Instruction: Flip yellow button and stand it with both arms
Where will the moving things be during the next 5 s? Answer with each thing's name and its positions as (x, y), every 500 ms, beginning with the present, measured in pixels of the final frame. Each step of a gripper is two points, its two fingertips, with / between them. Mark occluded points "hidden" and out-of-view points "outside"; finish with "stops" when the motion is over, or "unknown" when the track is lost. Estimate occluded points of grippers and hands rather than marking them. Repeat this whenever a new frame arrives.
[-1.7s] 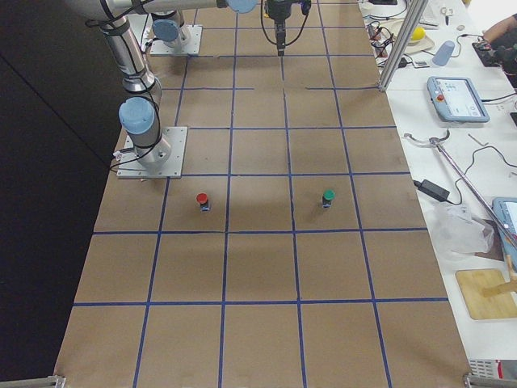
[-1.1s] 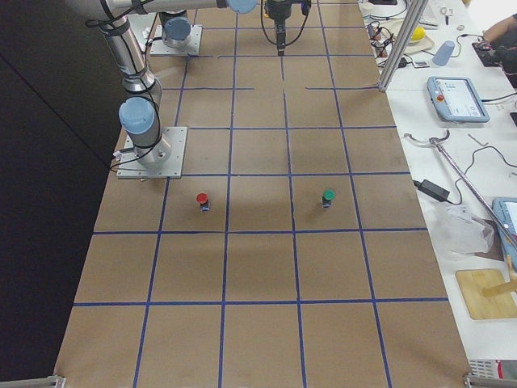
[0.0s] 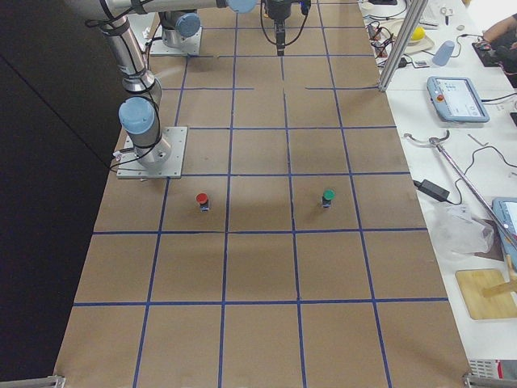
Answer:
left gripper: (280, 56)/(280, 51) (280, 56)/(280, 51) (280, 56)/(280, 51) (280, 56)/(280, 51) (280, 56)/(280, 51) (281, 56)/(281, 51) (280, 56)/(280, 51) (275, 54)/(274, 49) (269, 48)/(268, 43) (261, 40)/(260, 35) (254, 32)/(252, 26)

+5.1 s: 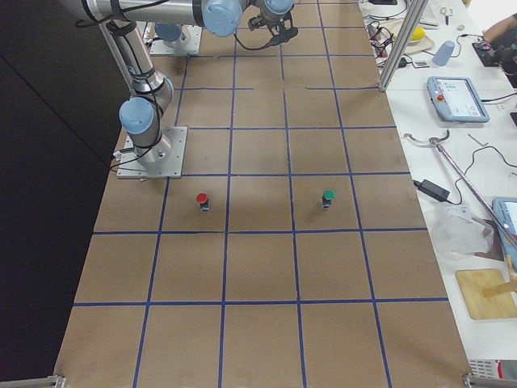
yellow push button: hidden hidden hidden hidden hidden hidden (266, 45) (259, 78) (255, 109) (260, 135) (261, 158)
left gripper: (252, 29)/(250, 23) (264, 21)/(263, 16) (270, 17)/(269, 12) (272, 17)/(270, 13) (273, 16)/(272, 14) (271, 29)/(269, 26) (267, 47)/(265, 44) (262, 78)/(259, 75) (260, 108)/(255, 105) (264, 133)/(258, 131) (265, 156)/(258, 154)

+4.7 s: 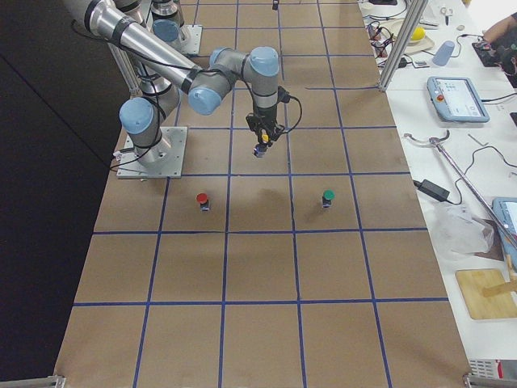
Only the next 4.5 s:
yellow push button: (262, 146) (260, 166) (259, 186) hidden hidden hidden hidden (261, 196) stops
left gripper: (266, 144)/(259, 142) (264, 164)/(258, 163) (262, 185)/(256, 185) (263, 192)/(255, 192) (265, 194)/(254, 194) (267, 196)/(253, 196) (279, 163)/(256, 160) (287, 126)/(261, 119) (290, 91)/(267, 79) (276, 72)/(269, 65)

